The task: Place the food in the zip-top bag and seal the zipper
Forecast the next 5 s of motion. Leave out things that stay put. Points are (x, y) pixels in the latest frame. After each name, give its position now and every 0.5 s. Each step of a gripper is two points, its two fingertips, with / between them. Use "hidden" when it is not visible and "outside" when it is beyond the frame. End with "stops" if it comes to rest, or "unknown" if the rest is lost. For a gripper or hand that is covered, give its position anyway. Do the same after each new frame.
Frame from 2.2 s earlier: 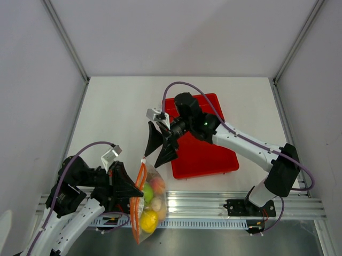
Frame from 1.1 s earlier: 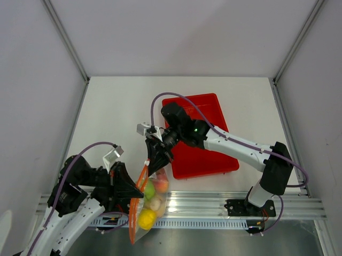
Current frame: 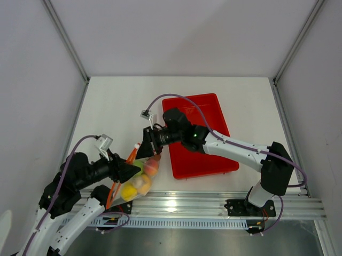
clear zip-top bag with orange zipper: (134, 179) (136, 181) (138, 184) (140, 187) (142, 190) stops
robot's left gripper: (133, 163)/(140, 168) (135, 168)/(135, 168) (136, 172)/(136, 172) (139, 175)/(139, 175) (134, 170)/(140, 174) (131, 161)/(135, 165) (136, 160)/(139, 162) stops
robot's right gripper: (135, 157)/(135, 157) (136, 156)/(136, 156) (142, 158)/(143, 156) (144, 163)/(143, 161) (143, 168)/(143, 168) (141, 171)/(141, 171) (139, 169)/(139, 169) (139, 169)/(139, 169) (139, 169)/(139, 166) (139, 170)/(139, 170) (137, 167)/(137, 167)

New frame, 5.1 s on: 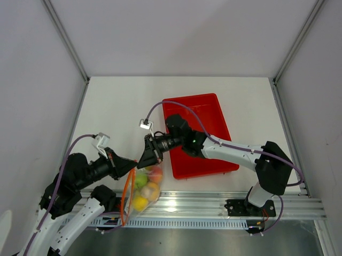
clear zip-top bag with orange zipper: (142, 189) (142, 189) (142, 190) (141, 191) (141, 192) (140, 190) (138, 185) (136, 172) (135, 157) (133, 156) (133, 159)
robot's left gripper: (136, 162)/(137, 162) (138, 165)/(138, 165) (138, 166)/(138, 166) (139, 167)/(139, 167) (141, 168)/(141, 168) (141, 168)/(141, 168) (123, 155)/(132, 161) (101, 148)/(113, 148) (122, 137)/(137, 144) (113, 130)/(130, 138) (123, 136)/(135, 144)
robot's right gripper: (137, 166)/(137, 166) (136, 156)/(136, 156) (142, 161)/(145, 154) (150, 172)/(148, 157) (144, 181)/(138, 167) (138, 181)/(138, 181) (135, 171)/(135, 171) (139, 140)/(139, 140) (136, 138)/(136, 138) (134, 142)/(134, 142) (133, 143)/(133, 143)

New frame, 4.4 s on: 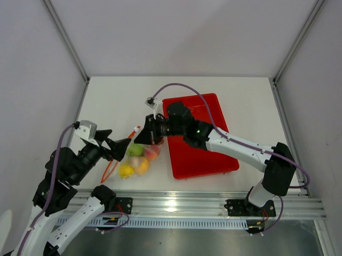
clear zip-top bag with orange zipper: (133, 156) (133, 158) (134, 161) (132, 165) (132, 168) (132, 168) (133, 169) (136, 169) (137, 172) (135, 173) (135, 174)
robot's left gripper: (112, 130)/(130, 138) (121, 135)/(135, 144) (126, 140)/(131, 143) (127, 148)/(127, 148) (129, 152)/(129, 152) (131, 155)/(131, 155) (131, 156)/(131, 156) (129, 152)/(134, 157) (135, 142)/(139, 147) stops
robot's right gripper: (134, 141)/(134, 141) (133, 143)/(133, 143) (134, 144)/(134, 144) (138, 148)/(139, 147) (142, 152)/(143, 150) (141, 151)/(141, 151) (141, 151)/(141, 150) (140, 151)/(140, 151) (136, 153)/(136, 153) stops

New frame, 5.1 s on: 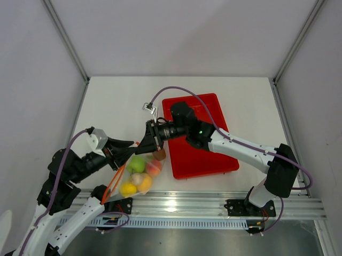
clear zip-top bag with orange zipper: (135, 174) (134, 174) (135, 173) (138, 171) (143, 171) (140, 176) (133, 180) (132, 181) (133, 182) (134, 182) (139, 181)
robot's left gripper: (134, 142)/(138, 147) (132, 140)/(137, 146) (134, 143)/(136, 145) (136, 145)/(136, 145) (137, 147)/(137, 147) (134, 154)/(134, 154) (133, 154)/(133, 155) (136, 158)/(136, 158) (137, 158)/(137, 158) (137, 156)/(137, 157) (131, 151)/(131, 151)
robot's right gripper: (135, 153)/(135, 153) (135, 152)/(135, 152) (135, 152)/(135, 152) (134, 150)/(134, 150) (138, 142)/(138, 142) (139, 136)/(139, 136) (146, 157)/(146, 148) (145, 165)/(142, 152) (137, 167)/(136, 164) (133, 160)/(133, 160) (132, 151)/(132, 151)

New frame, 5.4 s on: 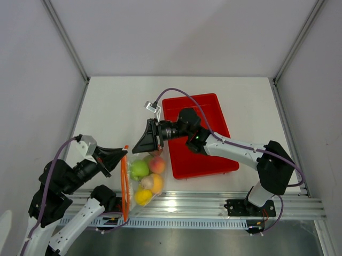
clear zip-top bag with orange zipper: (142, 180) (145, 178) (147, 175) (142, 170) (138, 164) (135, 166) (127, 178) (134, 180) (134, 182) (135, 182) (138, 180)
robot's left gripper: (125, 149)/(126, 149) (132, 154)/(132, 154) (129, 154)/(129, 154) (123, 149)/(133, 159) (123, 149)/(134, 158) (130, 155)/(130, 155) (131, 158)/(131, 158) (137, 164)/(137, 164) (138, 166)/(138, 166) (139, 166)/(139, 166) (137, 161)/(140, 167)
robot's right gripper: (132, 150)/(132, 150) (132, 149)/(132, 149) (134, 147)/(134, 147) (134, 146)/(134, 146) (132, 135)/(132, 135) (134, 134)/(134, 134) (145, 140)/(155, 129) (160, 157)/(160, 146) (156, 161)/(155, 153) (153, 158)/(153, 158) (150, 158)/(150, 158)

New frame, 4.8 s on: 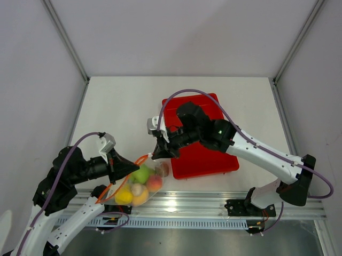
clear zip-top bag with orange zipper: (135, 182) (143, 177) (144, 181) (143, 182) (142, 180) (144, 181) (145, 181) (139, 182) (139, 183) (142, 180) (152, 175)
robot's left gripper: (139, 166)/(139, 166) (137, 156)/(141, 163) (144, 157)/(145, 161) (146, 161)/(146, 161) (142, 160)/(142, 160) (139, 162)/(140, 163) (139, 165)/(139, 166) (139, 167)/(139, 167) (139, 166)/(139, 167) (138, 166)/(138, 167) (136, 168)/(136, 168)
robot's right gripper: (152, 158)/(152, 158) (147, 162)/(147, 162) (146, 166)/(146, 166) (146, 166)/(146, 166) (145, 160)/(145, 160) (147, 157)/(147, 157) (146, 168)/(146, 166) (141, 166)/(141, 166) (141, 163)/(141, 163) (153, 154)/(153, 154) (165, 148)/(165, 148)

